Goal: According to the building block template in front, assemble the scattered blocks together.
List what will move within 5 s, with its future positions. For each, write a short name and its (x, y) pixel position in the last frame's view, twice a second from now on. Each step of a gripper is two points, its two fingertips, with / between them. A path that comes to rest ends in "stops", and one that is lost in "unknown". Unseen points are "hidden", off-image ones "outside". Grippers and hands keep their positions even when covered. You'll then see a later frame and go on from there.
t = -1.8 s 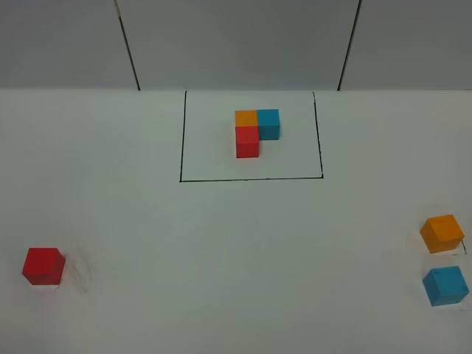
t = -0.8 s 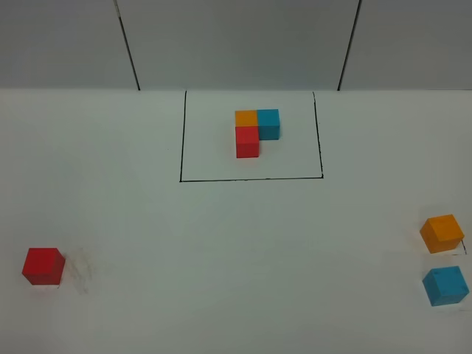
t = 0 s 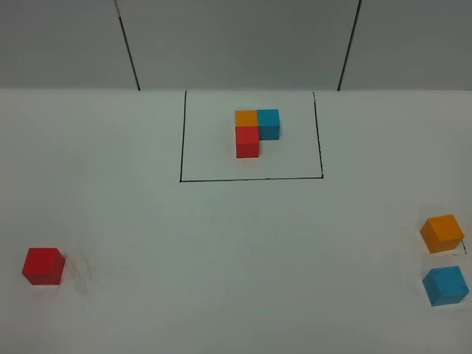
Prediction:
left gripper: outside outside outside outside outside outside (35, 260)/(0, 258) (52, 268)/(6, 266) (63, 269)/(7, 270) (68, 270)/(12, 271) (57, 271)/(22, 270)

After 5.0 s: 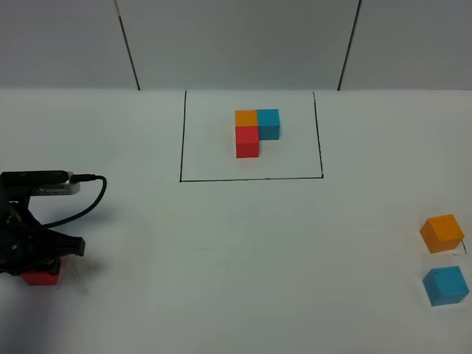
red cube: (41, 267) (36, 274) (23, 229) (39, 219) (94, 234) (117, 241) (127, 229) (167, 207) (192, 210) (202, 214) (215, 215)
left gripper: (58, 270)/(22, 270) (53, 278)/(17, 276) (40, 234)/(5, 230) (55, 226)/(22, 217) (95, 247)/(86, 226) (111, 257)/(115, 229) (122, 245)/(124, 218) (166, 220)/(164, 195) (191, 222)/(189, 199) (201, 225)/(199, 203) (215, 226)/(212, 204)

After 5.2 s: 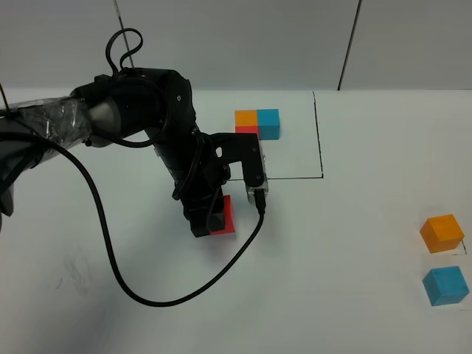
red cube: (220, 215) (218, 225) (223, 231) (221, 236) (220, 241) stops
left gripper: (219, 226)/(217, 204) (217, 235)/(216, 213) (221, 242)/(220, 220) (219, 247)/(219, 225) (218, 253)/(218, 230) (219, 254)/(218, 231) (219, 254)/(218, 231) (220, 257)/(218, 230) (224, 260)/(219, 229) (227, 258)/(219, 226) (225, 240)/(218, 211)

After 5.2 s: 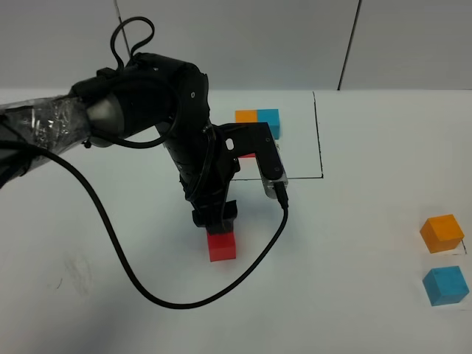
left gripper: (223, 231)/(218, 202) (205, 229)/(214, 206) (214, 229)/(206, 198) (177, 170)/(143, 159) (125, 152)/(88, 160) (70, 130)/(35, 141) outside outside outside outside outside

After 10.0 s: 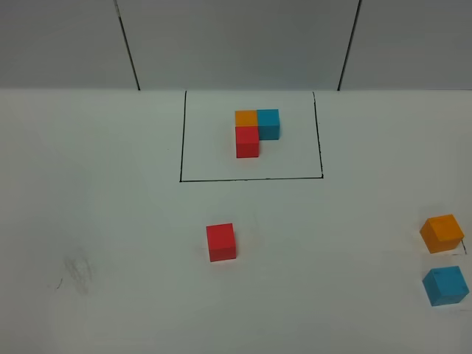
right gripper: outside outside outside outside outside outside outside outside outside (450, 232)/(428, 219) (438, 239)/(417, 229)

